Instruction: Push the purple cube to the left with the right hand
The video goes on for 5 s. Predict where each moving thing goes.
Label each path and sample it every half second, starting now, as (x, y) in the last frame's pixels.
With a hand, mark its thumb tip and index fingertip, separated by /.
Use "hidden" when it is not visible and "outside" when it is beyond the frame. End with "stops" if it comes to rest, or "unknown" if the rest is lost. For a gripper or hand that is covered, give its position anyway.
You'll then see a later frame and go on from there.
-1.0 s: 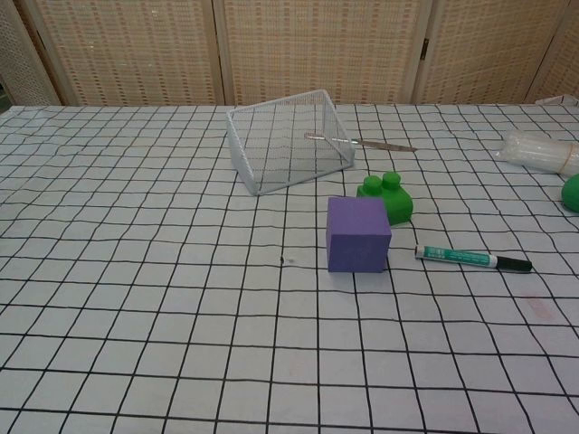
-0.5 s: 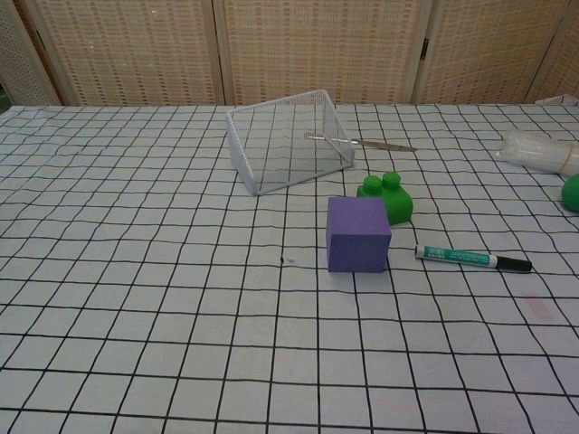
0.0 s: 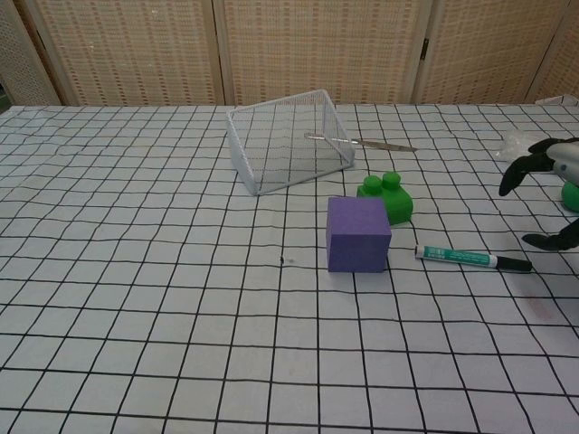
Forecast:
purple cube: (358, 234) (358, 234) (358, 234) (358, 234) (358, 234) (358, 234) (358, 234) (357, 234) (339, 234) (296, 234) (246, 235)
green marker pen: (473, 259) (473, 259) (473, 259) (475, 261) (474, 264) (474, 264) (479, 254) (463, 241) (424, 239) (384, 236) (334, 231)
five-fingered robot hand: (524, 238)/(502, 193) (479, 255)/(468, 224) (456, 265)/(449, 243) (451, 267)/(449, 250) (448, 270)/(447, 254) (449, 270)/(448, 254) (453, 259)/(453, 243) (436, 246)/(436, 230) (396, 244)/(395, 228) (354, 243)/(354, 227) (306, 239)/(305, 223)

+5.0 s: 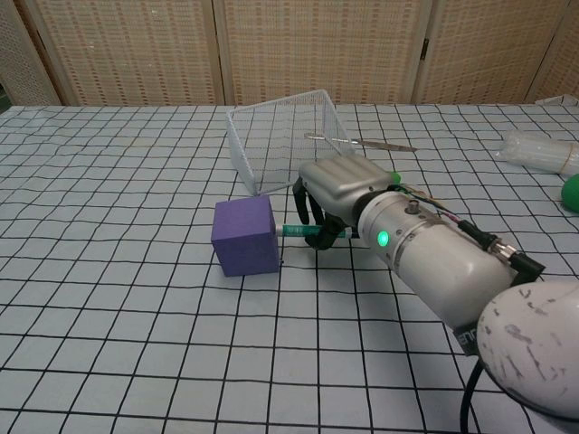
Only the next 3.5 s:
purple cube: (246, 235) (205, 242) (171, 247) (132, 252) (112, 255) stops
green marker pen: (334, 231) (294, 237) (261, 241) (222, 246) (209, 239) (258, 213) (457, 235) (469, 268)
five-fingered robot hand: (306, 239)/(305, 223) (268, 245)/(267, 229) (234, 250)/(233, 233) (195, 254)/(197, 238) (182, 247)/(184, 231) (231, 220)/(231, 203) (432, 241)/(429, 224) (464, 269)/(427, 221)

